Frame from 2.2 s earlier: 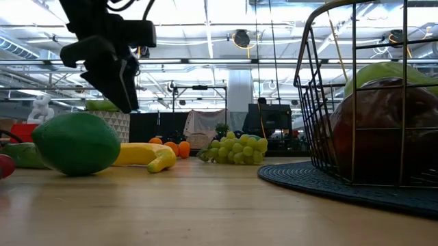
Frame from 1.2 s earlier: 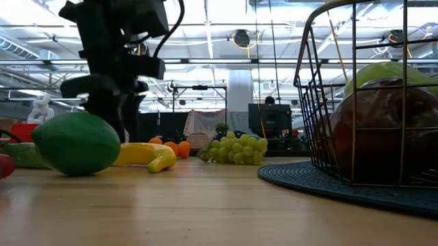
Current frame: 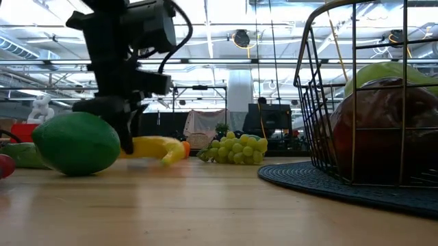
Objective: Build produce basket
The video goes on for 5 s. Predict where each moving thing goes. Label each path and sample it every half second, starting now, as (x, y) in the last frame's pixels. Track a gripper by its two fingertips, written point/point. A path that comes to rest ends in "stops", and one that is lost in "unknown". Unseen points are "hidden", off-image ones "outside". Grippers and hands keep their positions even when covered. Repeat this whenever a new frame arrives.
yellow banana: (149, 148) (172, 95) (195, 41) (212, 13) (207, 9) (209, 11) (220, 3) hidden hidden hidden hidden
robot's left gripper: (136, 147)/(130, 153) (181, 85)/(180, 88) (198, 34)/(194, 43) (211, 8)/(205, 20) outside/(217, 7) (219, 6)/(225, 1) (225, 1)/outside outside outside outside outside

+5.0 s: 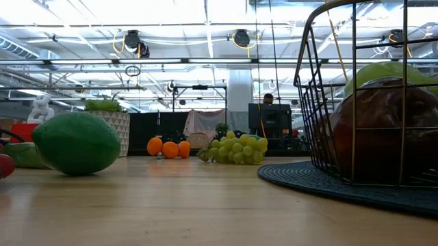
yellow banana: hidden hidden hidden hidden hidden hidden hidden (408, 20) (405, 48) hidden hidden
robot's right gripper: outside outside outside outside outside outside outside (393, 15)/(388, 32) (427, 59)/(420, 70) (430, 44)/(414, 66) outside/(404, 2)

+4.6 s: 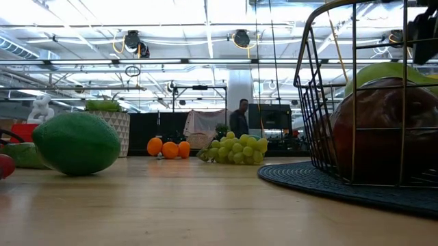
orange-yellow mango: hidden hidden hidden hidden hidden hidden hidden hidden hidden (222, 141) (237, 112)
robot's left gripper: outside (197, 0)/outside (202, 28)/(214, 18) (192, 49)/(203, 45) (191, 50)/(203, 47) (189, 46)/(200, 42) (189, 46)/(200, 41) (191, 45)/(202, 40) (193, 43)/(204, 38) (193, 43)/(204, 38) (193, 40)/(204, 34)
robot's right gripper: (433, 29)/(415, 57) outside outside/(322, 2) (260, 36)/(268, 44) (234, 97)/(246, 100) (226, 121)/(243, 125) (225, 127)/(242, 130) (227, 142)/(245, 143) (226, 143)/(241, 143) (225, 145)/(236, 146) (236, 114)/(244, 118)

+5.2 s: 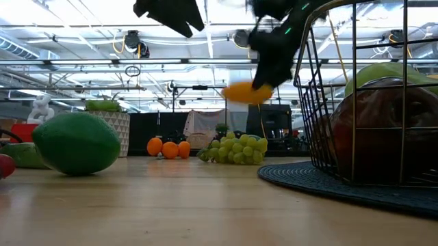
orange-yellow mango: (247, 93) (298, 49) (319, 20) (320, 14) (325, 8) (327, 4) (324, 4) (320, 4) (320, 2) (319, 1) (323, 1)
robot's left gripper: (192, 37)/(203, 30) (193, 29)/(204, 20) (195, 22)/(206, 10) (195, 22)/(207, 9) (203, 14)/outside (205, 12)/outside stops
robot's right gripper: (256, 86)/(262, 93) (317, 28)/(319, 46) (332, 13)/(323, 33) (329, 4)/(314, 21) (329, 8)/(312, 9) (328, 14)/(312, 4) (329, 9)/(312, 8) outside/(313, 16) outside/(315, 20) outside/(313, 12) outside/(319, 13)

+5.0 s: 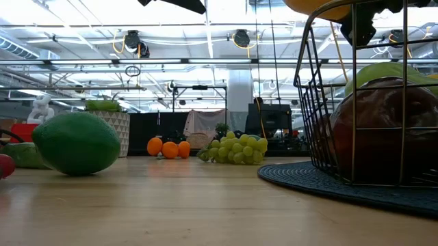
orange-yellow mango: (323, 1) (370, 5) (408, 13) (437, 38) (437, 74) stops
robot's left gripper: (205, 12)/outside (205, 11)/outside (205, 11)/outside (205, 11)/outside (199, 0)/outside (160, 23)/(164, 3) (125, 52)/(119, 45) (68, 93)/(42, 95) (51, 123)/(14, 134) (48, 141)/(13, 151) (42, 156)/(16, 163)
robot's right gripper: outside/(319, 13) outside/(370, 17) outside/(436, 24) outside outside outside outside outside outside stops

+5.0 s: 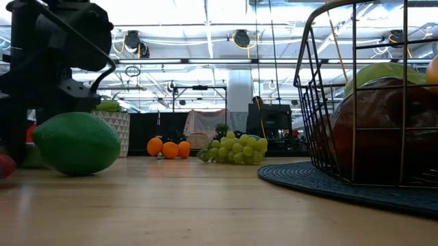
green cucumber: (38, 156) (70, 122) (136, 58) (168, 40) (209, 4) hidden hidden hidden hidden hidden hidden
robot's left gripper: (42, 156)/(16, 163) (71, 126)/(53, 130) (135, 65)/(132, 65) (167, 47)/(176, 40) (217, 1)/outside outside outside outside outside outside outside

